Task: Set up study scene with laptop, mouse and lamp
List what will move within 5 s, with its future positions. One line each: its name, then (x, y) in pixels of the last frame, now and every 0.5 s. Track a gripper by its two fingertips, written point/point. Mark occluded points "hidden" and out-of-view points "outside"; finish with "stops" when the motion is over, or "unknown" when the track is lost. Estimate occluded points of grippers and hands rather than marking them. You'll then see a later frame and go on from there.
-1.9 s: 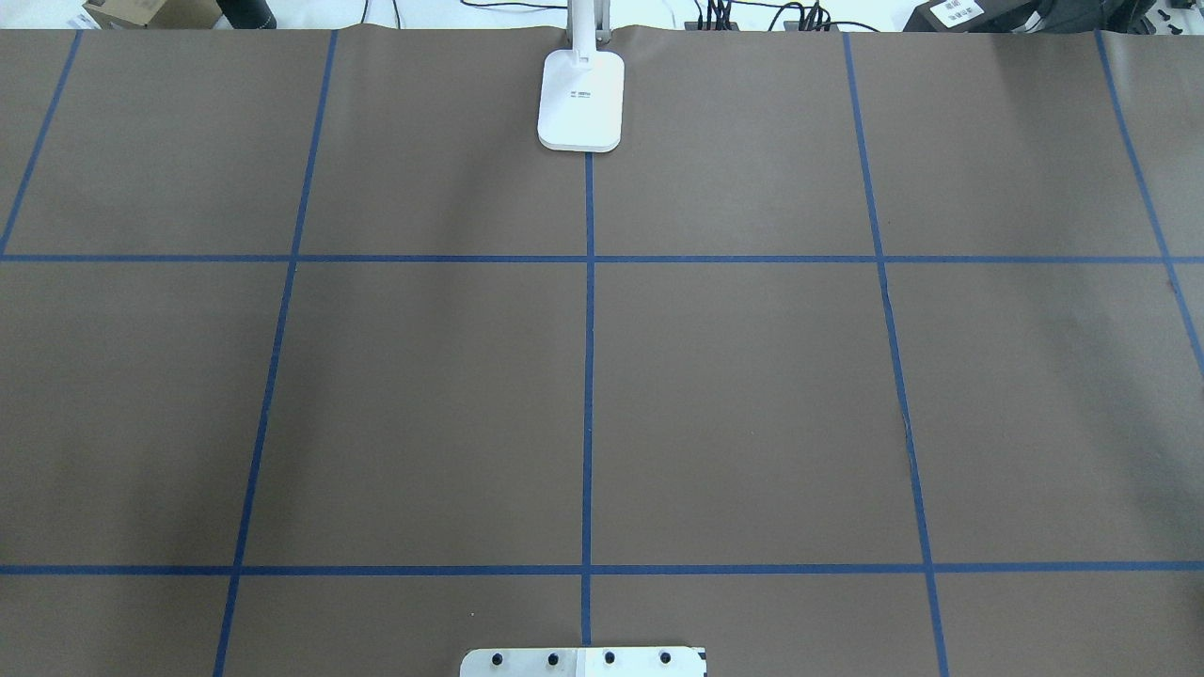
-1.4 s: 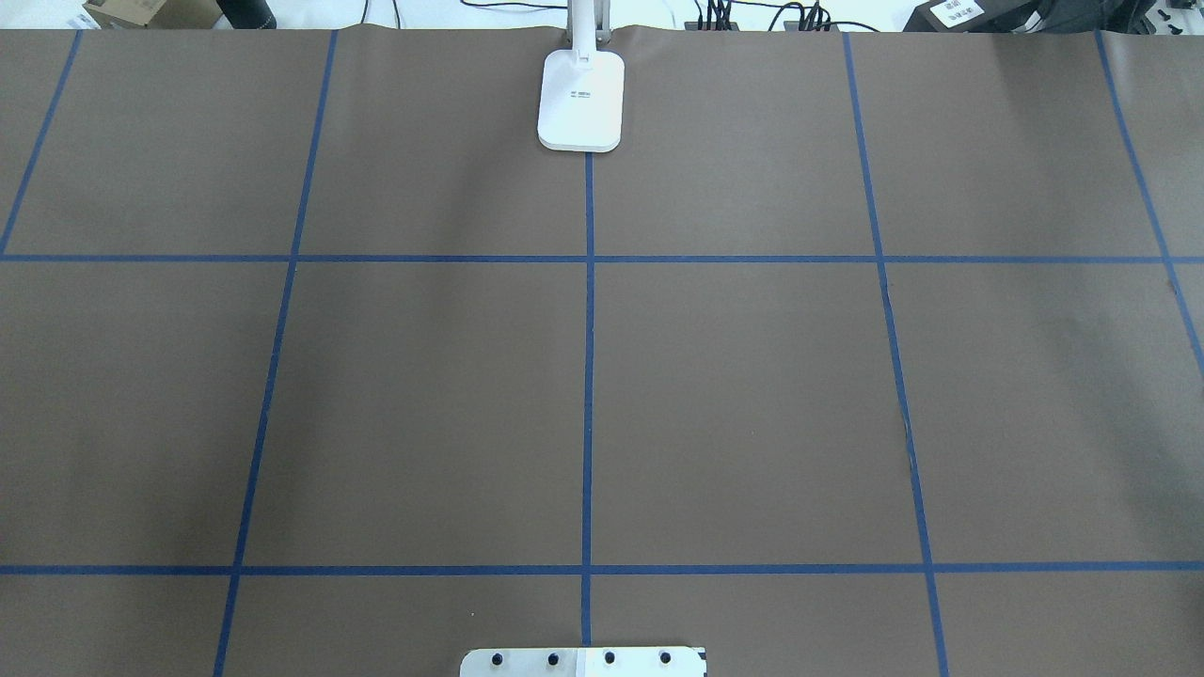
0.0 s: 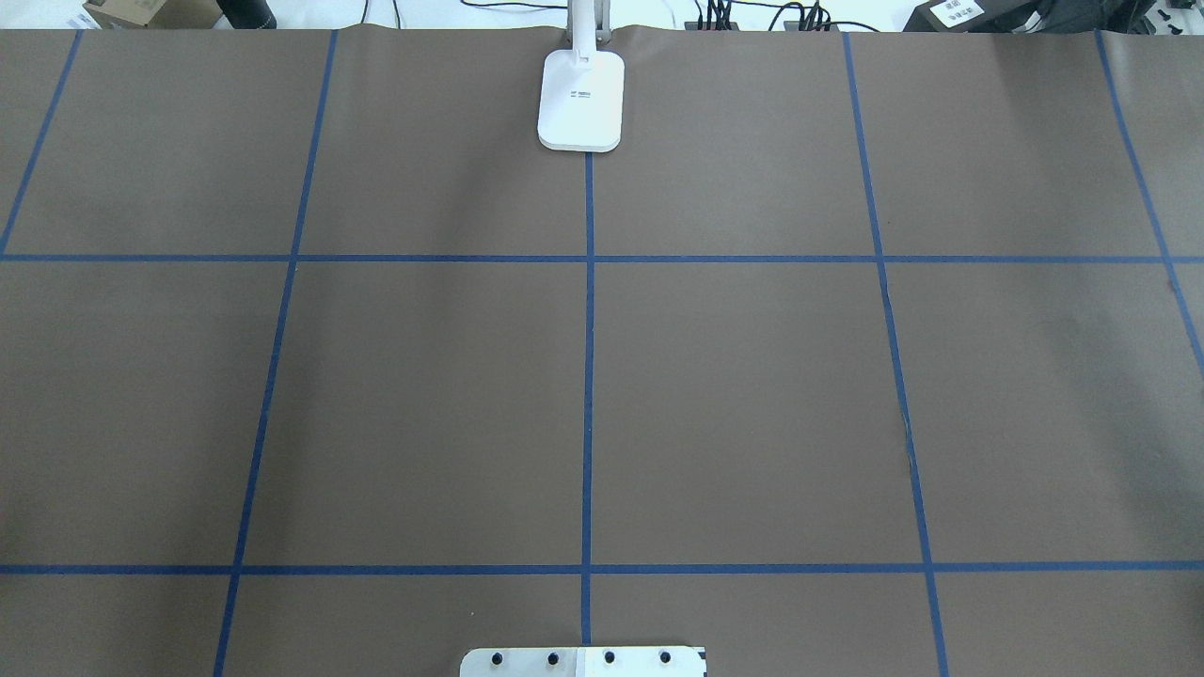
grey laptop: hidden hidden hidden hidden hidden hidden hidden hidden (179, 275) (279, 283) (471, 300)
robot's left gripper: outside outside outside outside outside outside outside outside outside (217, 141)/(220, 136) (495, 192)/(496, 186)
robot's right gripper: outside outside outside outside outside outside outside outside outside outside (1201, 264)/outside

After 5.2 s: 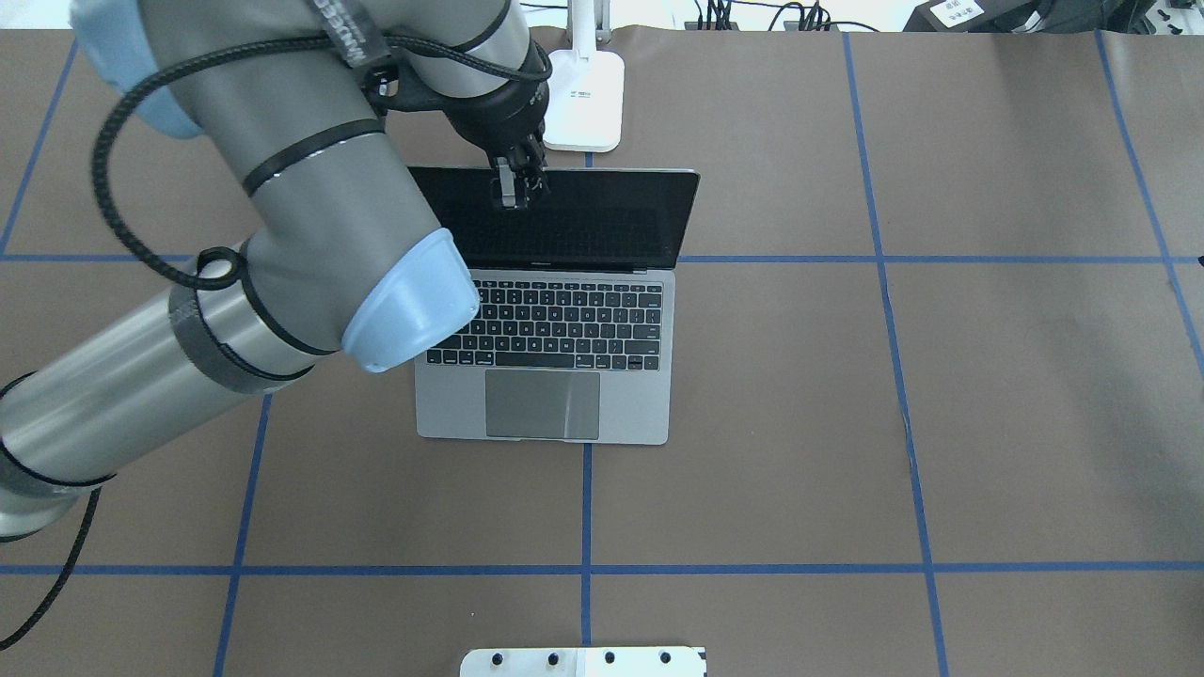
grey laptop: (546, 307) (557, 281) (568, 255) (579, 230) (576, 218) stops
robot's left gripper: (540, 188)/(540, 183) (607, 167)/(608, 162) (597, 137)/(597, 132) (584, 122)/(585, 118) (579, 117)/(579, 112) (574, 125)/(574, 93) (547, 149)/(551, 92) (411, 228)/(443, 166) (244, 290)/(316, 241) (85, 300)/(172, 276) (53, 298)/(140, 278)
robot's right gripper: (1201, 265)/outside (1201, 266)/outside (1200, 267)/outside (1200, 268)/outside (1200, 268)/outside (1200, 268)/outside (1199, 266)/outside (1193, 256)/outside (1177, 253)/outside (1163, 262)/outside (1194, 349)/outside

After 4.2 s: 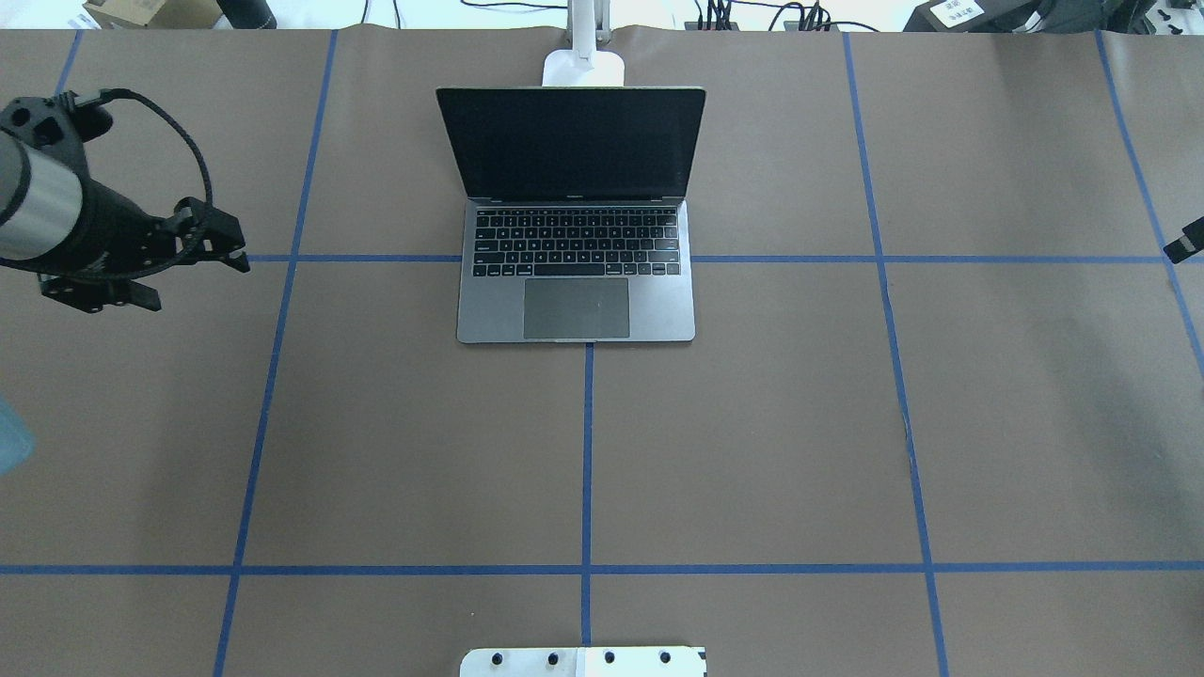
robot's left gripper: (165, 298)/(246, 263) (58, 299)/(145, 278) (52, 296)/(139, 276) (55, 291)/(142, 270) (58, 288)/(145, 267) (59, 274)/(146, 253) (53, 262)/(142, 240) (54, 259)/(143, 236) stops
robot's right gripper: (1167, 254)/outside (1177, 293)/outside (1195, 384)/outside outside outside outside outside outside outside outside outside

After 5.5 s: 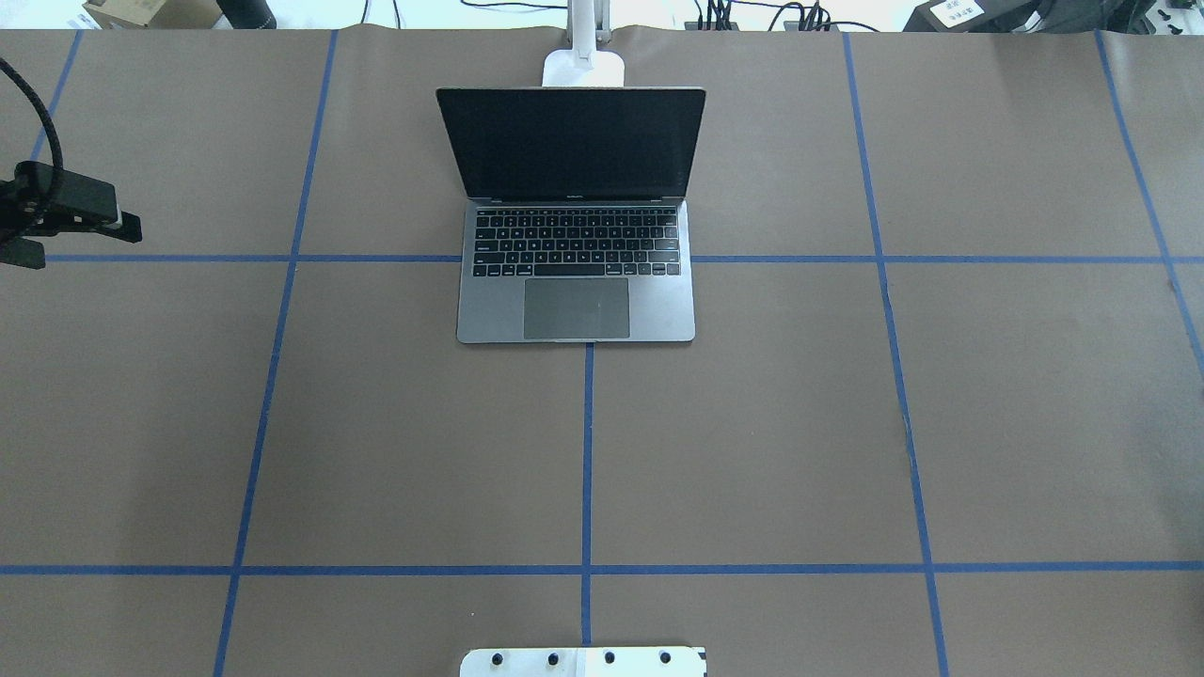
black mouse pad: hidden hidden hidden (1179, 557) (1114, 481) (1048, 404) (981, 362) (912, 350) (843, 338) (800, 330) (779, 324)
robot's left gripper: (44, 255)/(135, 231) (43, 256)/(134, 232) (43, 255)/(134, 231) (47, 258)/(137, 232) (56, 264)/(145, 237) (66, 261)/(155, 234) stops
robot's right gripper: outside outside outside outside (1122, 419)/(1122, 418) (1047, 335)/(1047, 335) (975, 306)/(975, 306) (895, 292)/(896, 292) (830, 279)/(830, 279) (793, 266)/(793, 267) (768, 246)/(775, 255)

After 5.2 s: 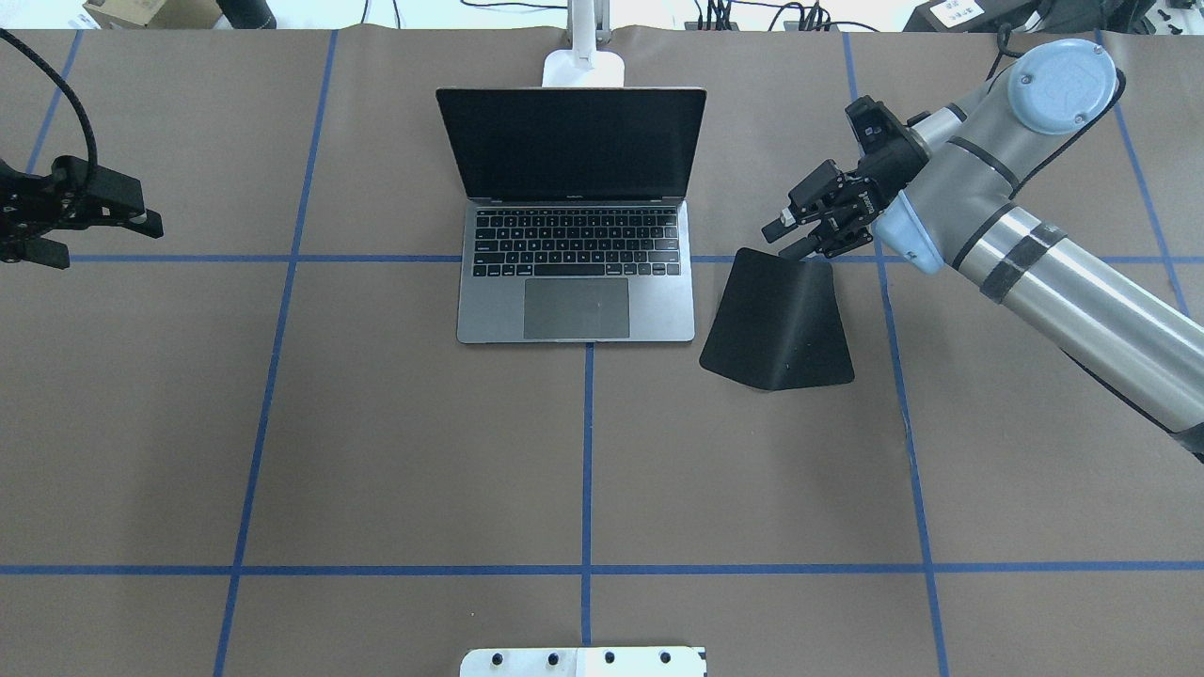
robot's left gripper: (68, 255)/(157, 227) (71, 254)/(159, 227) (72, 251)/(160, 224) (55, 265)/(144, 239) outside/(91, 282) outside/(32, 340) outside outside outside outside outside
robot's right gripper: (758, 232)/(772, 253) (750, 191)/(767, 222) (803, 158)/(820, 193) (935, 185)/(956, 218) (1053, 224)/(1083, 254) (1170, 228)/outside outside outside stops

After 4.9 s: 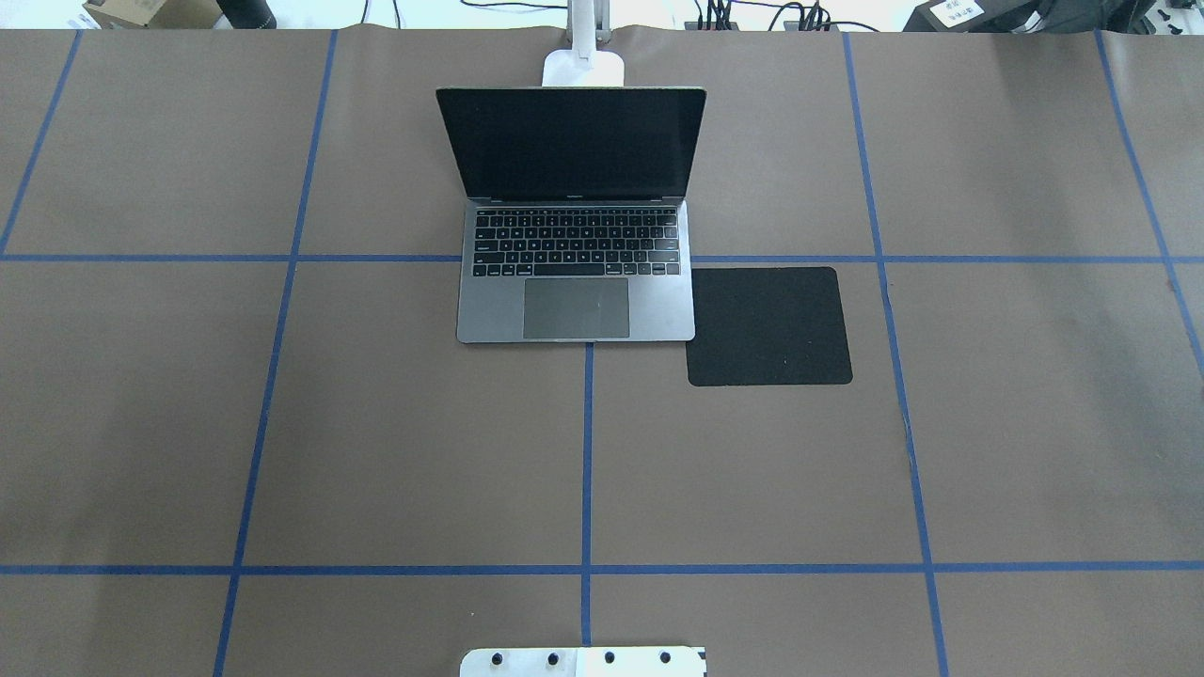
robot's left gripper: outside outside outside outside outside outside outside outside outside/(9, 665) (42, 624)/(84, 627) (143, 555)/(183, 559)
robot's right gripper: outside outside outside outside outside outside outside outside outside outside (1201, 185)/outside

